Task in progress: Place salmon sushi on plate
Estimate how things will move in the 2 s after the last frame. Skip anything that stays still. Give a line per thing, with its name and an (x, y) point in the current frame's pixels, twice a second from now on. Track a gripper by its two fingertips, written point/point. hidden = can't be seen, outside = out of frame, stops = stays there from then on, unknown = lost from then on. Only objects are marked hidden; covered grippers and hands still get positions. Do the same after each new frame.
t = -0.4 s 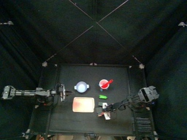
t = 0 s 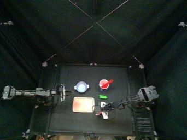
salmon sushi: (98, 113) (90, 108) (85, 107) (84, 107) (84, 107)
robot's right gripper: (98, 116)/(98, 110) (89, 110)/(89, 105) (84, 109)/(84, 103) (82, 108)/(82, 103) (82, 108)/(82, 103)

